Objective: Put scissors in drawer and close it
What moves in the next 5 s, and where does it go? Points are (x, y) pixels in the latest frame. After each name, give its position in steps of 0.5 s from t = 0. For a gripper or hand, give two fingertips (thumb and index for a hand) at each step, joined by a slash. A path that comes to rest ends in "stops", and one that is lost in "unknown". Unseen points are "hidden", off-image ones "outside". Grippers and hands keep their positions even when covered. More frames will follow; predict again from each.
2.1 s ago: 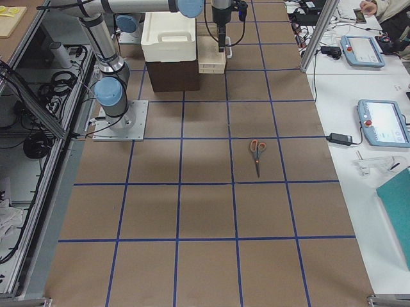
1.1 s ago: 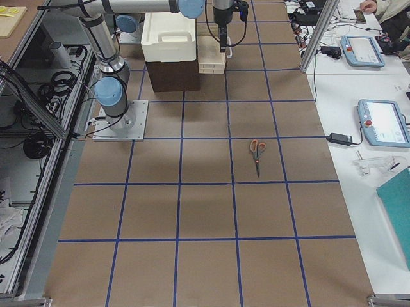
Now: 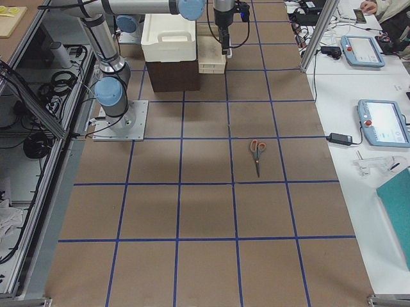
robot's right gripper: (222, 41)/(224, 54) (224, 47)/(228, 61) (226, 57)/(234, 70) (231, 76)/(245, 88) (238, 104)/(255, 114) (243, 126)/(261, 133) (249, 140)/(267, 144) (253, 150)/(271, 152) (251, 154)/(269, 156) (250, 155)/(267, 157) (250, 157)/(264, 158)

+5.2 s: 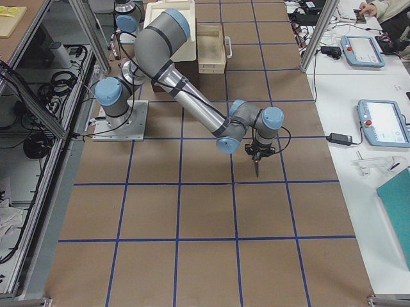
orange-handled scissors: (257, 155) (257, 136) (255, 115) (244, 83) (234, 54) (226, 48) (218, 43) (215, 43) (212, 47) (211, 50) (211, 50)
human hand: (361, 8)/(359, 13) (361, 7)/(359, 10) (360, 6)/(359, 8) (364, 11)/(363, 13) (367, 15)/(365, 17) (365, 11)/(363, 13) (363, 8)/(361, 9) stops
robot's right gripper: (253, 158)/(258, 159) (254, 151)/(259, 151) (252, 118)/(257, 118) (243, 80)/(248, 80) (230, 55)/(235, 56) (220, 43)/(225, 43) (214, 40)/(219, 39) (212, 43)/(217, 43) (211, 45)/(215, 45) (208, 42)/(221, 42) (215, 35)/(230, 40)

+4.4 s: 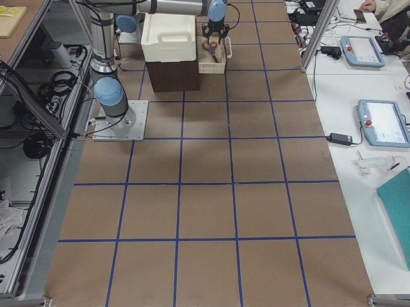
robot's left gripper: outside outside outside outside outside outside outside/(232, 6) (239, 10)/(243, 20) (242, 29)/(245, 39) (242, 39)/(243, 49) (239, 43)/(239, 54)
robot's right gripper: (209, 43)/(219, 44) (213, 36)/(228, 40) (224, 34)/(235, 43) (233, 43)/(238, 55) (229, 43)/(230, 56) (226, 39)/(226, 52) stops

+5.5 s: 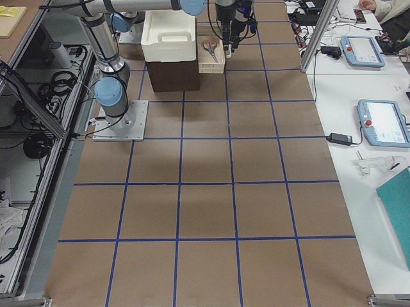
orange-handled scissors: (211, 50) (209, 50) (207, 50) (204, 50) (200, 50) (198, 50) (196, 50) hidden hidden hidden hidden
wooden drawer with white handle: (211, 49) (209, 49) (208, 49) (204, 49) (200, 49) (198, 49) (196, 49) (192, 49) (186, 49) stops
robot's left gripper: (231, 40)/(232, 50) (228, 33)/(229, 43) (236, 36)/(237, 46) (230, 44)/(231, 54) (221, 37)/(221, 49) (224, 37)/(225, 48) (216, 36)/(217, 47) (201, 37)/(202, 48) (199, 34)/(199, 45) (211, 25)/(212, 35) outside/(219, 3)

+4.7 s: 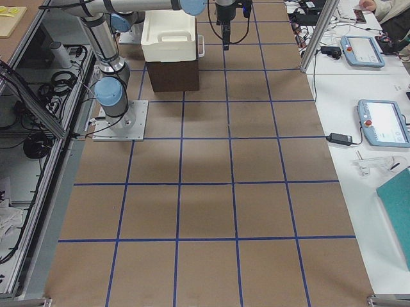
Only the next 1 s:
robot's left gripper: (216, 15)/(218, 25) outside outside

